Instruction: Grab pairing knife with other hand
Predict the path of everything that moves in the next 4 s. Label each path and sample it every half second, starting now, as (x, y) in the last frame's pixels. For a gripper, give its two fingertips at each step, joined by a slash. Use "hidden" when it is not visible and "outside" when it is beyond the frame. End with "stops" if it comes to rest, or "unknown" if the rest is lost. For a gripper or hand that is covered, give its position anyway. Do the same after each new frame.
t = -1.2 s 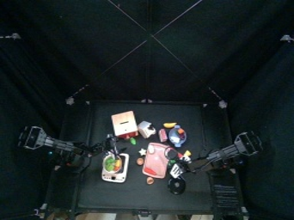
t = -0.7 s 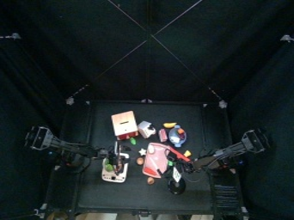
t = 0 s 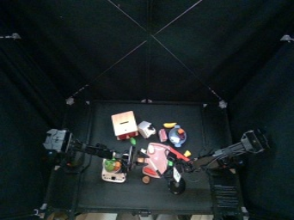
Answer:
paring knife with white blade and black handle: (155, 168) (155, 168) (155, 168) (155, 167) (155, 167) (155, 167) (156, 165) (157, 162) (157, 157)
robot's left gripper: (147, 157)/(146, 166) (148, 157)/(147, 164) (148, 161)/(147, 165) (151, 159)/(148, 163) (151, 159)/(148, 162) (150, 160)/(149, 161) (150, 159)/(150, 160) (149, 158)/(148, 159) (148, 154)/(147, 156)
robot's right gripper: (162, 178)/(163, 175) (161, 178)/(162, 175) (161, 178)/(162, 175) (161, 177)/(162, 175) (161, 177)/(162, 175) (161, 176)/(162, 175) (161, 175)/(164, 167) (163, 170)/(166, 161) (166, 164)/(170, 155)

